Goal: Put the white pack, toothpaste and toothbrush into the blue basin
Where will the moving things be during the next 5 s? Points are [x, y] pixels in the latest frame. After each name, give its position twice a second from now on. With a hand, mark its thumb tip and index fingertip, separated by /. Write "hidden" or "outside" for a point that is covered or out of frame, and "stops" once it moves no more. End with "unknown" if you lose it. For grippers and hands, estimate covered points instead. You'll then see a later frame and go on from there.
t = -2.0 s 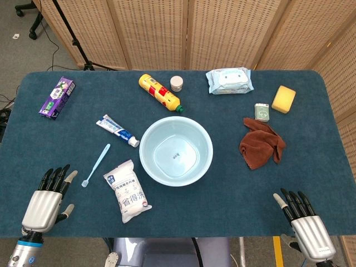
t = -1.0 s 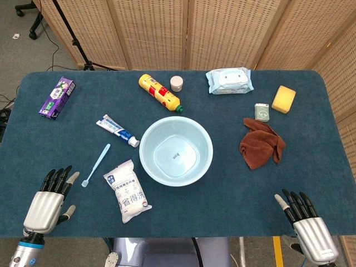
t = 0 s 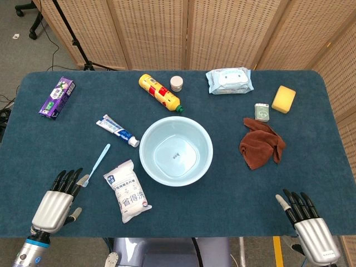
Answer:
white pack: [127, 191] [127, 191] [127, 191] [127, 191] [127, 191] [128, 190] [131, 185] [130, 184] [128, 182] [127, 180] [126, 179]
left robot hand: [81, 209]/[88, 175] [91, 208]/[105, 176] [96, 203]/[113, 173] [103, 204]/[122, 176] [113, 204]/[133, 179] [120, 204]/[141, 178] [122, 197]/[139, 175] [122, 196]/[137, 175] [120, 192]/[133, 174] [119, 188]/[129, 173] [117, 187]/[127, 172]

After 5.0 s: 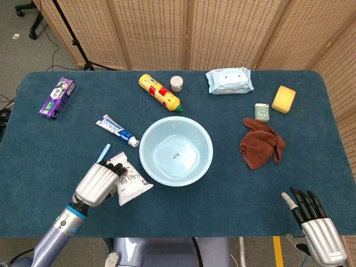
white pack: [126, 179] [137, 164] [158, 156] [170, 157] [170, 161] stops
left robot hand: [117, 187]/[127, 172] [127, 175]/[136, 157] [148, 167]/[157, 149] [159, 166]/[168, 147] [151, 165]/[163, 140] [135, 162]/[147, 134] [107, 156]/[117, 127] [100, 154]/[110, 126] [104, 151]/[112, 122] [111, 145]/[119, 117] [117, 142]/[125, 117]

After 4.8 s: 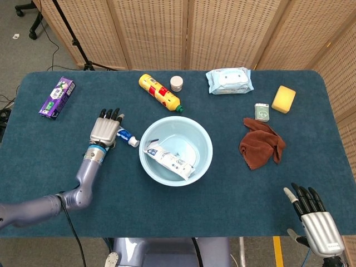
blue and white toothpaste tube: [118, 131] [118, 131] [118, 130] [118, 128] [115, 125] [114, 118] [129, 114] [157, 124] [182, 142] [182, 147] [185, 158]
left robot hand: [115, 142]/[123, 115] [119, 141]/[126, 119] [122, 139]/[128, 122] [122, 136]/[127, 122] [119, 132]/[123, 119] [119, 125]/[122, 110] [135, 120]/[139, 104] [163, 131]/[168, 114] [187, 149]/[194, 135] [185, 154]/[196, 133] [180, 146]/[191, 120]
right robot hand: [288, 229]/[284, 188] [289, 228]/[285, 187] [289, 228]/[286, 187] [289, 228]/[285, 187] [288, 229]/[285, 188] [288, 230]/[285, 189] [289, 230]/[288, 188] [290, 231]/[290, 188] [293, 230]/[293, 188] stops

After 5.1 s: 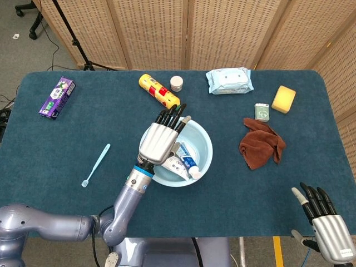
left robot hand: [179, 144]/[190, 117] [146, 153]/[159, 126] [104, 163]/[116, 139] [84, 164]/[93, 145] [83, 165]/[91, 149] [84, 169]/[91, 155] [84, 176]/[93, 162] [80, 182]/[90, 168] [75, 184]/[86, 169] [73, 189]/[85, 174] [72, 193]/[85, 179]
right robot hand: [293, 231]/[293, 188] [291, 232]/[290, 190] [289, 233]/[286, 192] stops

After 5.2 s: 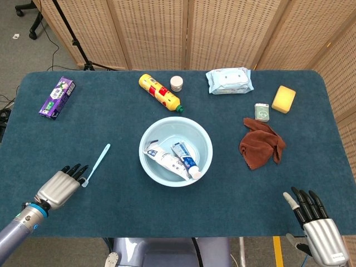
light blue toothbrush: [97, 165] [97, 165] [97, 165] [97, 165] [97, 165] [97, 164] [99, 163] [102, 161] [106, 157] stops
left robot hand: [72, 194]/[85, 180] [61, 194]/[74, 180] [63, 195]/[75, 181] [68, 194]/[79, 181] [74, 194]/[85, 180] [81, 192]/[91, 179] [89, 188]/[98, 174] [95, 185]/[104, 169] [100, 181]/[108, 163] [101, 171]/[109, 152] [106, 166]/[114, 148]

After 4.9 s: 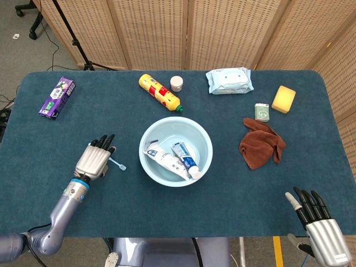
light blue toothbrush: [107, 156] [107, 156] [107, 156] [107, 156] [107, 156] [106, 157] [105, 157] [99, 150] [102, 141] [132, 135] [166, 147]
left robot hand: [107, 167]/[115, 149] [105, 163]/[110, 148] [100, 161]/[105, 146] [103, 160]/[108, 147] [104, 159]/[109, 147] [103, 158]/[108, 148] [102, 158]/[108, 147] [94, 151]/[99, 139] [97, 143]/[101, 130] [127, 136]/[131, 122] [160, 147]/[165, 133]

